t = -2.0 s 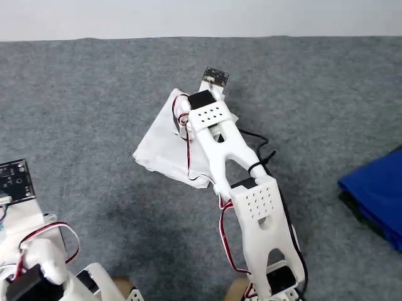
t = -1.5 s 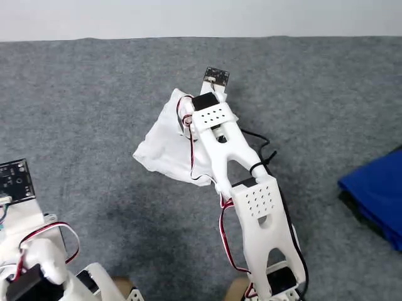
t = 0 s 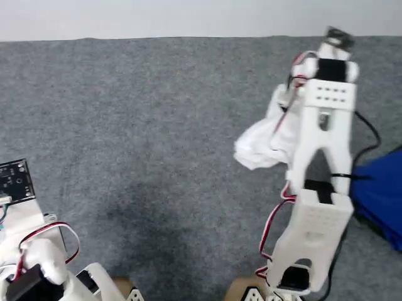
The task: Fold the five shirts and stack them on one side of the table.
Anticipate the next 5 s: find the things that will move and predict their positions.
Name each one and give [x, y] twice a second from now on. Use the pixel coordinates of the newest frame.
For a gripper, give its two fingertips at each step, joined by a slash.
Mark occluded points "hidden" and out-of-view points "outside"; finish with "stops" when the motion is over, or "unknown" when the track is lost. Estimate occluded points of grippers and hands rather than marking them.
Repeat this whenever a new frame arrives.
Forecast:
white shirt: [286, 134] [333, 150] [367, 159] [381, 172] [387, 186] [389, 192] stops
right gripper: [301, 105]/[307, 107] [356, 125]/[361, 129] [391, 135]/[396, 138] outside outside outside outside outside outside outside outside

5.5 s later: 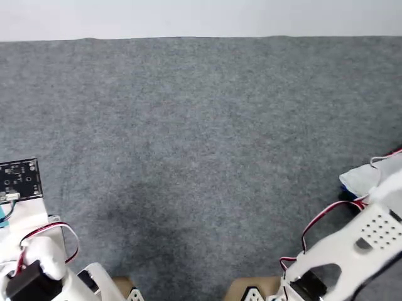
left gripper: [30, 230]/[43, 229] [30, 230]/[43, 229] [30, 230]/[43, 229] [30, 230]/[43, 229] [30, 230]/[43, 229] [30, 230]/[43, 229] [30, 230]/[43, 229] [30, 230]/[43, 229] [30, 230]/[43, 229] [29, 228]/[43, 227] [8, 196]/[30, 196]
right gripper: outside outside outside [382, 164]/[388, 168] [367, 186]/[373, 189] [379, 158]/[386, 162] [369, 173]/[376, 177] [372, 167]/[378, 171] [374, 161]/[381, 165] [367, 169]/[374, 172] [360, 199]/[367, 203]

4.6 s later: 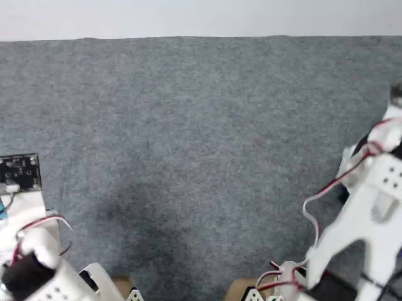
red shirt: hidden hidden hidden hidden hidden hidden hidden [100, 118] [108, 123] [58, 136] [30, 164]
teal shirt: [3, 226] [3, 226] [3, 226] [3, 226] [3, 226] [3, 226] [41, 199] [134, 134] [158, 130] [68, 145] [0, 181]
left gripper: [28, 227]/[43, 226] [3, 188]/[26, 188] [0, 171]/[23, 171] outside outside outside outside [133, 92]/[139, 93] [134, 96]/[140, 97] [63, 89]/[69, 88] outside
right gripper: [359, 181]/[366, 184] [361, 204]/[367, 208] [366, 216]/[372, 220] [364, 218]/[371, 222] [363, 220]/[370, 223] [362, 221]/[369, 224] [360, 221]/[367, 225] [356, 223]/[363, 227] [353, 224]/[359, 228] [347, 221]/[354, 224] [338, 217]/[346, 219]

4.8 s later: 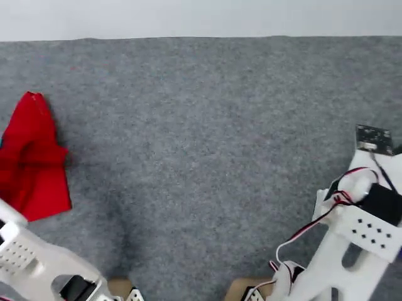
red shirt: [30, 164] [30, 164] [30, 164] [30, 164] [29, 161] [82, 135] [164, 138] [192, 154] stops
teal shirt: [0, 176] [0, 188] [1, 196] stops
left gripper: outside outside [8, 139]/[33, 145] [22, 144]/[44, 150] [27, 130]/[38, 133] [89, 102]/[95, 103] [167, 98]/[186, 100] [175, 105]/[203, 112] [185, 139]/[208, 152] [203, 170]/[222, 185] [207, 183]/[223, 198]

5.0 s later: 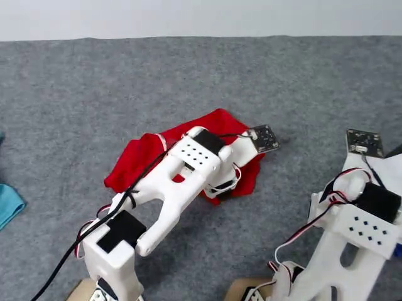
left gripper: [207, 183]/[223, 198] [201, 173]/[205, 176] [206, 144]/[212, 147] [195, 136]/[215, 149] [89, 103]/[114, 108] [56, 130]/[81, 132] [29, 152]/[54, 152] [29, 151]/[53, 150] [28, 150]/[53, 149] [30, 149]/[54, 149] [33, 149]/[58, 150]
right gripper: [336, 219]/[344, 221] [337, 218]/[344, 219] [337, 217]/[344, 219] [332, 214]/[339, 216] [265, 204]/[276, 201] [217, 197]/[229, 189] [179, 190]/[193, 179] [188, 184]/[199, 175] [197, 178]/[205, 171] [207, 172]/[214, 167] [221, 165]/[227, 161]

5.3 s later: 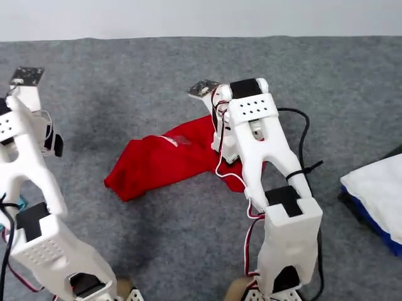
red shirt: [192, 155] [194, 153] [198, 155] [204, 155] [209, 154] [209, 154] [209, 154] [208, 152] [206, 144] [204, 137] [201, 130]
left gripper: [35, 149]/[60, 151] [35, 150]/[61, 152] [41, 148]/[67, 151] [100, 149]/[123, 156] [182, 156]/[200, 169] [215, 172]/[231, 187] [232, 185]/[247, 199] [219, 172]/[225, 177] [176, 113]/[182, 118] [119, 67]/[128, 76] [62, 22]/[74, 35]
right gripper: [230, 161]/[235, 157] [248, 156]/[254, 152] [273, 151]/[278, 147] [302, 146]/[307, 142] [326, 143]/[331, 140] [326, 145]/[331, 142] [326, 147]/[331, 144] [327, 144]/[332, 141] [337, 128]/[343, 125] [347, 116]/[354, 113] [357, 104]/[366, 101]

